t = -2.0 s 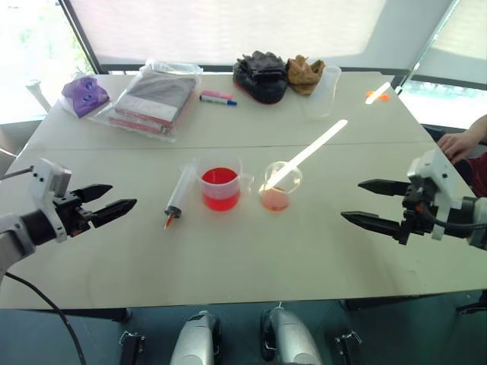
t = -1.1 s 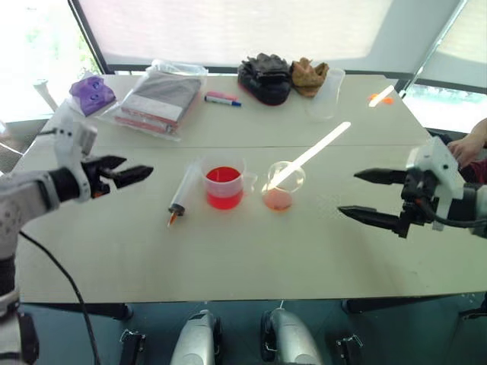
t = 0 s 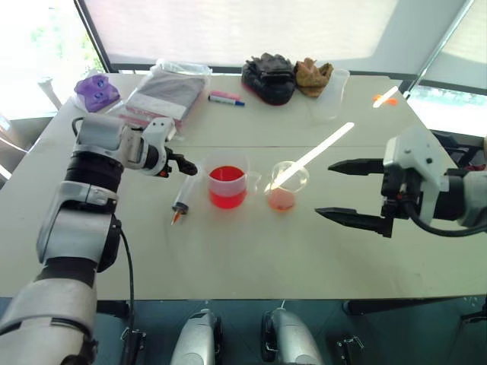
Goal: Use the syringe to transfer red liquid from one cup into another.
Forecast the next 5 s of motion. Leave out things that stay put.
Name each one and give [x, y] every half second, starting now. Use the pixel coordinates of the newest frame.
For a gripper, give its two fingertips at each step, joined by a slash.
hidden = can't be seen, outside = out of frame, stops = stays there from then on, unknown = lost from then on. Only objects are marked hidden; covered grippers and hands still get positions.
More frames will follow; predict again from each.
clear syringe with orange tip: [186, 190] [185, 190] [183, 190] [180, 190] [161, 118] [225, 74] [240, 94] [238, 116] [237, 126] [236, 136] [235, 138]
left gripper: [185, 162]/[196, 172] [186, 162]/[197, 172] [186, 168]/[197, 176] [186, 174]/[196, 181] [167, 108]/[178, 112] [224, 57]/[242, 65] [237, 75]/[256, 87] [235, 98]/[254, 111] [235, 108]/[253, 121] [234, 119]/[252, 132] [232, 120]/[251, 133]
right gripper: [328, 168]/[314, 210] [328, 170]/[314, 212] [329, 168]/[313, 209] [330, 167]/[313, 207] [334, 163]/[316, 202] [383, 63]/[346, 97] [333, 19]/[287, 60] [294, 22]/[256, 68] [279, 36]/[248, 82] [267, 48]/[244, 96] [249, 81]/[241, 96]

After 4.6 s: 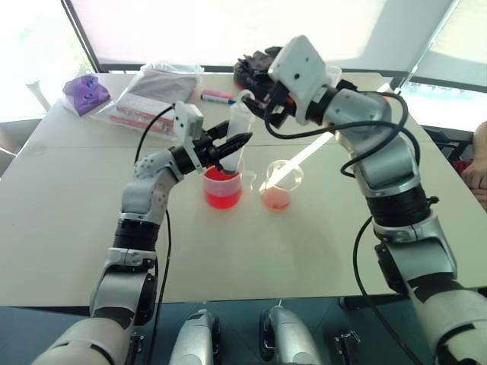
clear syringe with orange tip: [236, 138] [235, 138] [234, 146] [231, 136] [231, 131] [232, 128] [233, 127] [237, 106] [263, 66] [306, 93] [309, 117]
left gripper: [234, 121]/[252, 134] [232, 120]/[250, 133] [231, 129]/[250, 142] [226, 123]/[245, 136] [225, 127]/[243, 140] [225, 130]/[243, 142] [225, 128]/[243, 140] [230, 106]/[249, 118] [256, 66]/[280, 79] [299, 92]/[320, 105] [300, 116]/[320, 130]
right gripper: [265, 50]/[243, 99] [245, 88]/[240, 95] [238, 97]/[240, 106] [236, 84]/[238, 93] [237, 77]/[239, 86] [245, 63]/[243, 79] [274, 42]/[253, 89] [310, 48]/[282, 97] [358, 40]/[322, 86] [393, 23]/[349, 69] [388, 12]/[345, 61]

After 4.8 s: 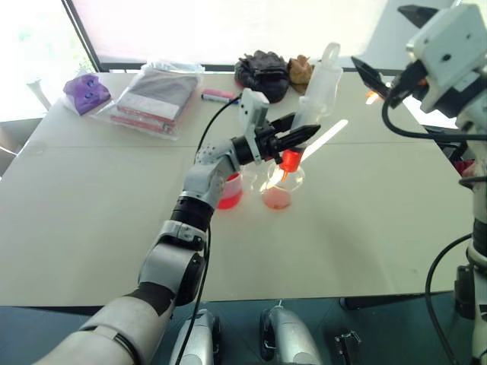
clear syringe with orange tip: [309, 114] [308, 122] [307, 123] [307, 126] [307, 133] [306, 143] [305, 146] [291, 139] [253, 139] [189, 151] [147, 186]
left gripper: [301, 113]/[320, 126] [300, 121]/[319, 136] [299, 123]/[318, 139] [298, 125]/[317, 140] [300, 127]/[319, 142] [302, 129]/[321, 144] [302, 130]/[321, 146] [287, 123]/[307, 137] [251, 123]/[269, 135] [191, 135]/[204, 144] [151, 167]/[161, 173]
right gripper: [397, 9]/[351, 56] [374, 17]/[336, 68] [336, 48]/[331, 71] [328, 61]/[330, 74] [323, 75]/[325, 86] [315, 90]/[315, 100] [312, 97]/[312, 108] [311, 83]/[293, 114] [318, 90]/[289, 138] [331, 107]/[303, 150] [323, 132]/[301, 172]

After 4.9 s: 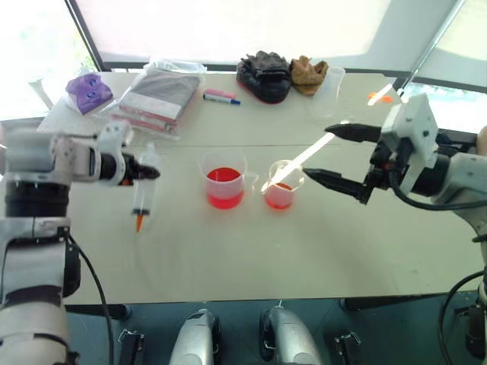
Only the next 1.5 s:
clear syringe with orange tip: [145, 185] [154, 192] [162, 198] [167, 203]
left gripper: [149, 168]/[160, 175] [157, 162]/[167, 167] [165, 155]/[175, 160] [161, 124]/[171, 128]
right gripper: [324, 129]/[301, 170] [318, 143]/[298, 182] [312, 158]/[295, 193] [310, 170]/[295, 203]

